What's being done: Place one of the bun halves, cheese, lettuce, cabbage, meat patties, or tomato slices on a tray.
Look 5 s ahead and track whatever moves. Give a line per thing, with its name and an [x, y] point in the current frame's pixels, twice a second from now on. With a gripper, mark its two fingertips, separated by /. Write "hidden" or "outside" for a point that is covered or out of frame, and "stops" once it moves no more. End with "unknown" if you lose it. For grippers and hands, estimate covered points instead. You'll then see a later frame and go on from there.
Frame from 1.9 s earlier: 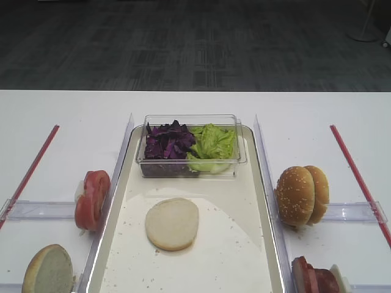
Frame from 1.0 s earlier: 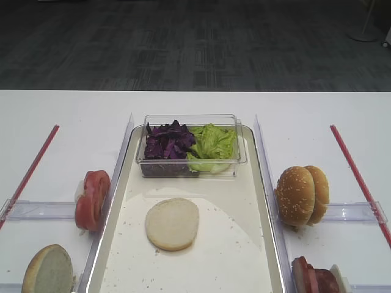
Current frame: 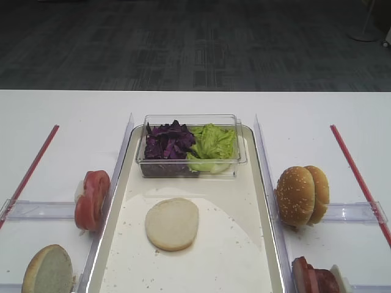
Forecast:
robot's right gripper: outside outside [362, 143]/outside [340, 123]/[382, 123] [334, 122]/[375, 121] [324, 123]/[361, 125] [266, 124]/[301, 125] [210, 128]/[244, 128] [195, 135]/[227, 134] [197, 140]/[228, 139] [197, 145]/[224, 144]

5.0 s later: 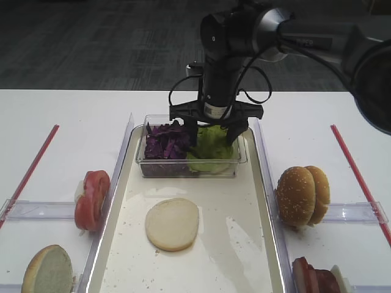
green lettuce leaf: [212, 140] [213, 141] [213, 143] [213, 143] [213, 143] [213, 144] [211, 137] [204, 125] [199, 110] [197, 108] [185, 112]
robot's right gripper: [197, 145]/[224, 144] [201, 145]/[225, 144] [206, 148]/[223, 148] [208, 148]/[221, 148] [209, 149]/[219, 148] [213, 148]/[215, 148] [209, 136]/[212, 136] [202, 120]/[205, 120] [198, 106]/[201, 106] [195, 102]/[198, 102] [182, 106]/[185, 106]

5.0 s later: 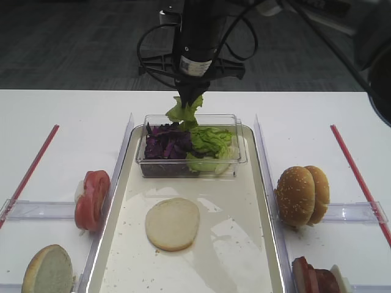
green lettuce leaf: [185, 112] [184, 117] [178, 135] [173, 166] [173, 196] [170, 209] [168, 213] [168, 213] [167, 214] [166, 215] [164, 216]
robot's right gripper: [182, 106]/[185, 106] [179, 111]/[183, 110] [171, 125]/[175, 125] [168, 158]/[172, 158] [168, 190]/[172, 189] [164, 206]/[168, 205] [163, 208]/[167, 207] [163, 212]/[166, 211] [165, 214]/[169, 213] [157, 216]/[179, 211] [155, 217]/[182, 210]

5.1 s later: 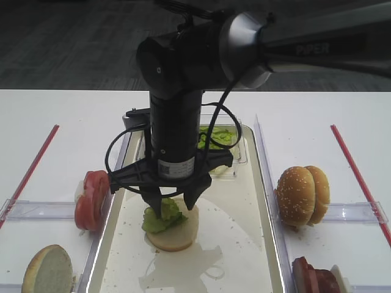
robot's right gripper: [155, 217]/[182, 210] [153, 202]/[183, 194] [140, 163]/[180, 155] [148, 156]/[188, 148] [242, 108]/[275, 107] [346, 89]/[380, 91] [346, 88]/[380, 91] [345, 86]/[380, 90] [369, 124]/outside outside outside

